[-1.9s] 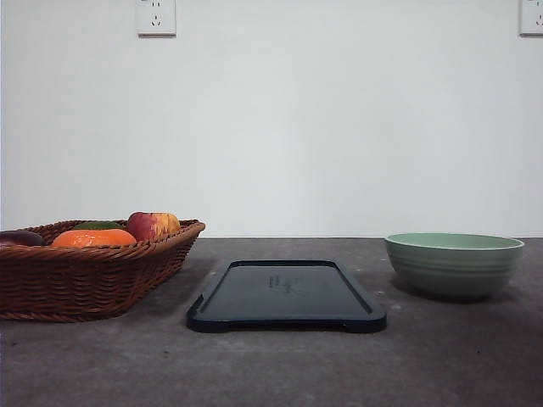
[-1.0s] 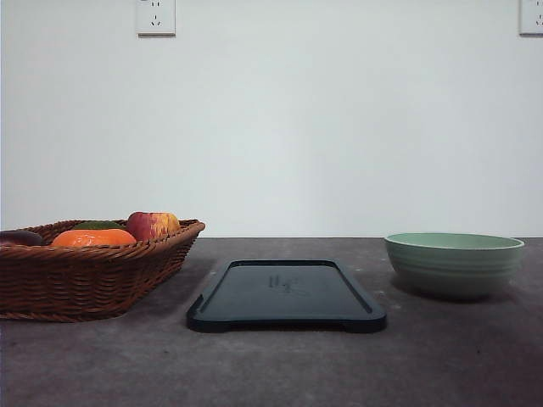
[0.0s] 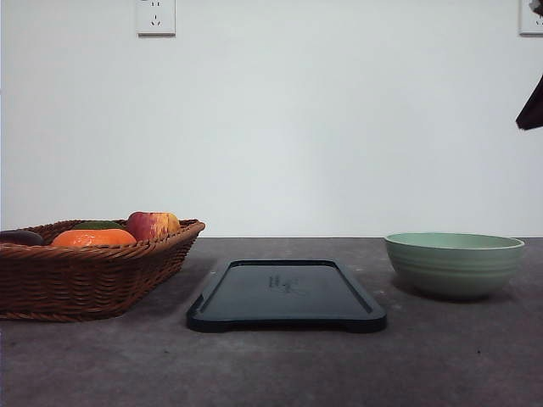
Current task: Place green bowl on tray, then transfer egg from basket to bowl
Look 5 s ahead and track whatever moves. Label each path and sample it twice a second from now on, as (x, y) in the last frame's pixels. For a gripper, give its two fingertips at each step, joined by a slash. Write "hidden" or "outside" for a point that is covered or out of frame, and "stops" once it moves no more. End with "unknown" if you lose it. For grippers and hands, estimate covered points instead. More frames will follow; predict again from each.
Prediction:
green bowl: (454, 265) (454, 265) (454, 265) (454, 263) (453, 249) (452, 234) (380, 177) (294, 199) (275, 243) (274, 253) (273, 255)
robot's left gripper: outside outside/(19, 102) stops
robot's right gripper: (515, 128)/(516, 128) (498, 131)/(529, 143) (499, 137)/(533, 151) (509, 182)/outside (500, 251)/(513, 253) (503, 245)/(503, 245) (423, 163)/(423, 163) (322, 191)/(322, 191) (310, 237)/(310, 237) (303, 243)/(320, 247) (309, 179)/(326, 183)

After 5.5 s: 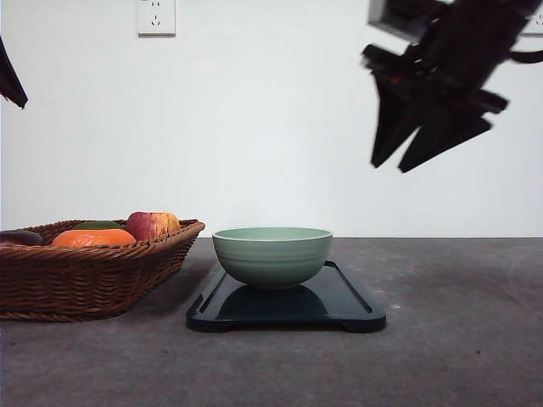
brown egg: hidden hidden hidden hidden hidden hidden hidden hidden (124, 172) (239, 132) (265, 208)
robot's left gripper: outside/(17, 103) outside/(21, 99) (9, 137)/(43, 122) (68, 193)/(101, 187) (86, 242)/(117, 239) (83, 264)/(115, 262) (89, 267)/(110, 266) (83, 257)/(105, 256) (148, 169)/(166, 161) (253, 126)/(269, 121) (278, 211)/(294, 209)
robot's right gripper: (367, 169)/(387, 173) (445, 159)/(466, 164) (457, 168)/(477, 171) (456, 167)/(477, 170) (454, 165)/(475, 168) stops

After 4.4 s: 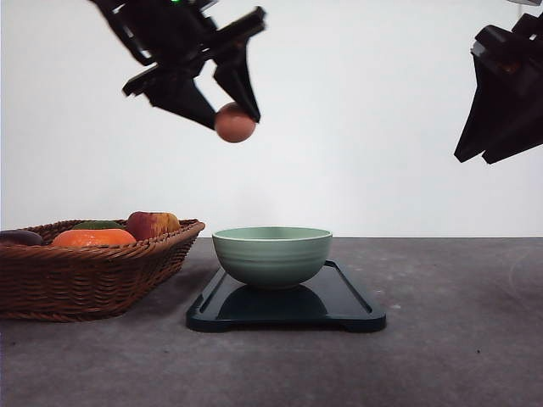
brown egg: (235, 122) (261, 198) (274, 232) hidden hidden hidden hidden hidden hidden hidden hidden
robot's left gripper: (235, 129)/(252, 120) (276, 186)/(292, 183) (279, 249)/(296, 248) (284, 243)/(307, 241) (282, 257)/(306, 255) (259, 175)/(282, 170) (169, 158)/(193, 153) (58, 176)/(85, 170) (64, 177)/(64, 177) (34, 146)/(34, 146) outside
robot's right gripper: (452, 162)/(473, 165) (452, 162)/(472, 165) (452, 162)/(472, 165) (451, 162)/(472, 165) (451, 161)/(471, 164) (451, 160)/(471, 163) (449, 160)/(470, 163) (448, 162)/(468, 165) (454, 158)/(456, 158) stops

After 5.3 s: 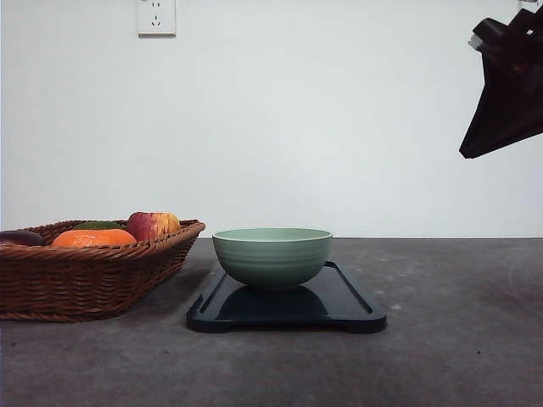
robot's right gripper: (454, 158)/(456, 158) (454, 158)/(456, 158) (485, 128)/(487, 129) outside outside stops

